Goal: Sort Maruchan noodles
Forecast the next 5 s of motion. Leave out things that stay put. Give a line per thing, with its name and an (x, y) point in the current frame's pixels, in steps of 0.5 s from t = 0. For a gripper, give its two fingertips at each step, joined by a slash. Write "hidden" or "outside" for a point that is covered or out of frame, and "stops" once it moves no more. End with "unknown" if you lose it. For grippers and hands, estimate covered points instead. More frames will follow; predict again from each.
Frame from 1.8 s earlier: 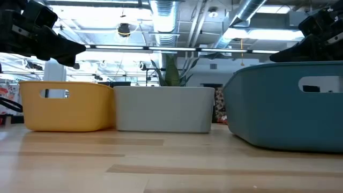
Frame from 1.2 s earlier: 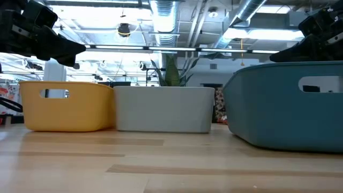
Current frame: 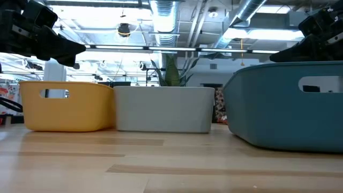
red and orange noodle packet: (239, 118) (239, 118) (239, 118) (239, 118) (239, 118) (239, 118) (239, 118) (239, 118) (239, 118) hidden (238, 62)
robot's right gripper: (272, 60)/(271, 61) (272, 60)/(271, 61) (272, 60)/(271, 61) (272, 60)/(271, 61) (272, 60)/(271, 61) (271, 5)/(270, 7) (233, 72)/(241, 75) (236, 104)/(249, 104) (238, 116)/(251, 115) (243, 110)/(243, 110) (237, 66)/(237, 66)

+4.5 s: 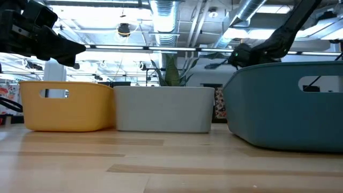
red and orange noodle packet: hidden (238, 62) (255, 53) (277, 42) (293, 45) (289, 90) hidden hidden hidden hidden hidden
robot's right gripper: (243, 110)/(243, 110) (237, 66)/(237, 66) (274, 21)/(274, 22) outside (279, 41)/(279, 41) (263, 65)/(261, 67) (273, 48)/(271, 53) (254, 68)/(261, 66) (270, 103)/(283, 100) (269, 113)/(282, 111) (276, 120)/(278, 119)

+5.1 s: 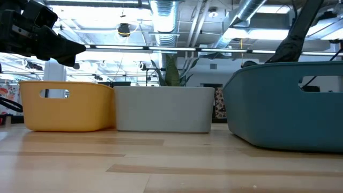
robot's left gripper: (83, 49)/(83, 49) (83, 49)/(83, 49) (83, 49)/(83, 49) (83, 49)/(83, 49) (83, 49)/(83, 49) (83, 49)/(83, 49) (90, 30)/(90, 30) (99, 65)/(100, 63) (101, 90)/(108, 88) (106, 116)/(113, 115) (109, 113)/(109, 113)
robot's right gripper: (276, 118)/(277, 118) (246, 77)/(246, 77) (197, 34)/(197, 34) (179, 56)/(179, 56) (179, 57)/(181, 58) (200, 45)/(204, 46) (222, 53)/(228, 53) (218, 51)/(224, 52) stops

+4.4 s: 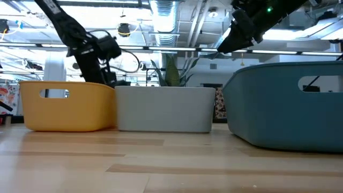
red and white noodle packet: hidden hidden hidden (116, 55) (76, 72) hidden hidden hidden hidden hidden hidden
robot's left gripper: (105, 111)/(113, 111) (109, 116)/(110, 117) (116, 77)/(116, 77) (116, 45)/(116, 45) (85, 61)/(85, 61) (89, 70)/(90, 67) (90, 70)/(92, 68) (85, 86)/(90, 87) (87, 107)/(92, 108) (88, 114)/(90, 115) (94, 102)/(94, 102)

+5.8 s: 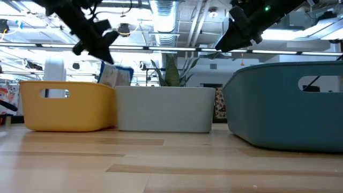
blue and yellow noodle packet: (115, 79) hidden hidden hidden hidden hidden (131, 72) (152, 54) (153, 76) (151, 87) (151, 87)
robot's left gripper: (114, 62)/(114, 62) (130, 33)/(130, 33) (124, 80)/(127, 79) (117, 106)/(123, 106) (117, 120)/(122, 120) (120, 102)/(120, 102) (132, 58)/(132, 58) (152, 38)/(152, 38) (153, 63)/(153, 63) (145, 68)/(145, 67) (142, 26)/(142, 22)

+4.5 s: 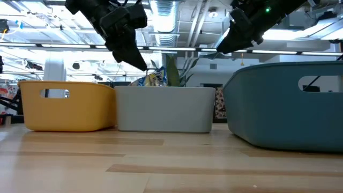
robot's left gripper: (145, 68)/(145, 67) (142, 26)/(142, 22) (111, 12)/(106, 4) (108, 13)/(104, 6) stops
robot's right gripper: (218, 51)/(224, 52) (218, 51)/(225, 53) (219, 52)/(225, 53) (259, 12)/(254, 32) outside outside outside outside outside (282, 44)/(282, 44) (284, 62)/(284, 64)

